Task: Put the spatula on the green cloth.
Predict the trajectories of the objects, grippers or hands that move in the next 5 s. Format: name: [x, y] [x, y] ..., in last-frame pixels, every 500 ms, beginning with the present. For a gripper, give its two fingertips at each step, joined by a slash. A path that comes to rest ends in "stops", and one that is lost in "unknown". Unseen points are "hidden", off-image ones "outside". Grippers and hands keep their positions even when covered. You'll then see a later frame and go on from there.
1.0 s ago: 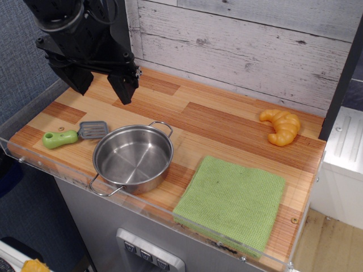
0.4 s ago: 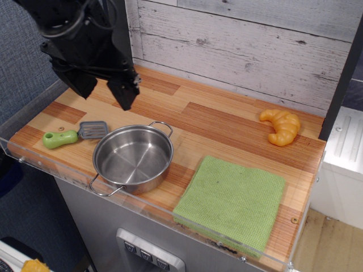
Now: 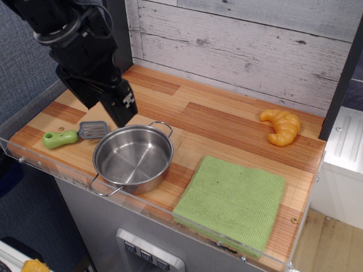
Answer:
spatula with green handle: [76, 134] [76, 134] [76, 134] [76, 134] [76, 134] [76, 134] [75, 132] [75, 120] [78, 103] [124, 83] [181, 81]
black robot gripper: [90, 107]/[121, 125] [79, 97]/[93, 112] [33, 91]/[39, 105] [31, 114]/[38, 131] [56, 126]/[63, 147] [59, 133]/[66, 155] [61, 137]/[65, 147] [63, 127]/[68, 136] [66, 111]/[73, 120] [113, 94]/[119, 101] [168, 94]/[175, 101]

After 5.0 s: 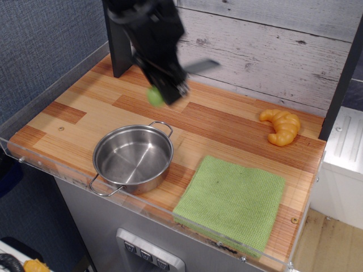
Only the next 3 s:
spatula with green handle: [181, 81] [209, 141] [216, 172] [219, 184] [222, 196] stops
black robot gripper: [168, 94]/[175, 101] [191, 153]/[197, 163] [196, 182]/[202, 193] [196, 182]/[211, 204] [196, 181]/[220, 215] [180, 144]/[209, 175] [164, 107]/[199, 135]

